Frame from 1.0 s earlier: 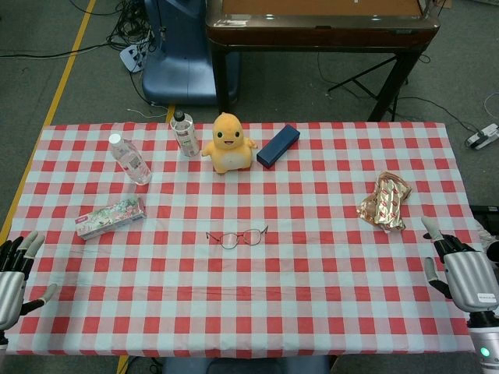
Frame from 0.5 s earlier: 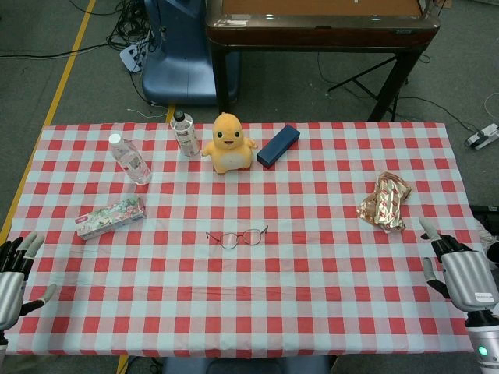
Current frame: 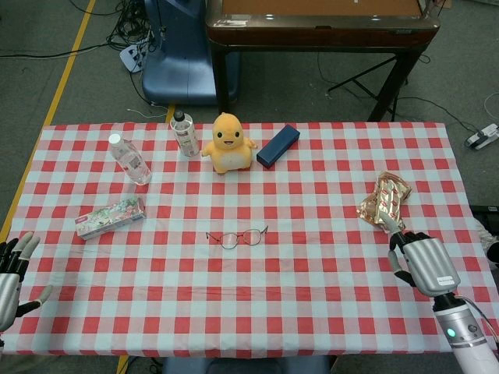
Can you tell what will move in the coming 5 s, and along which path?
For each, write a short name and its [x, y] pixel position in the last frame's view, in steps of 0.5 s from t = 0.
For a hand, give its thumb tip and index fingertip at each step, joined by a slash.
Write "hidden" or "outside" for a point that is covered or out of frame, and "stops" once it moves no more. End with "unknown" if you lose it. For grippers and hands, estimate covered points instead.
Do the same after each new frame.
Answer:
thin wire-frame eyeglasses: [239, 238] [239, 238] [239, 238] [239, 238] [241, 242] [248, 245] stops
left robot hand: [51, 287]/[38, 238] [46, 288]/[33, 238] [42, 288]/[27, 241] [37, 291]/[22, 242] [34, 292]/[19, 245] stops
right robot hand: [391, 252]/[381, 213] [342, 246]/[319, 215] [303, 249]/[279, 221] [288, 249]/[265, 224] [271, 256]/[247, 232] [260, 265]/[237, 247] [261, 271]/[238, 254] [261, 270]/[239, 251] [278, 249]/[254, 224] [278, 270]/[249, 243] [268, 271]/[242, 248]

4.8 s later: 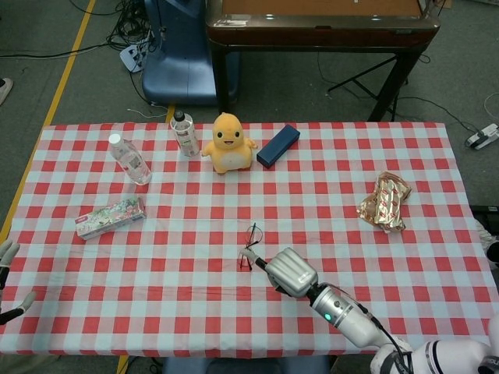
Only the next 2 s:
right robot hand: [270, 274]/[242, 250] [267, 266]/[242, 244] [265, 259]/[244, 237] [264, 258]/[243, 237] [271, 252]/[249, 229]

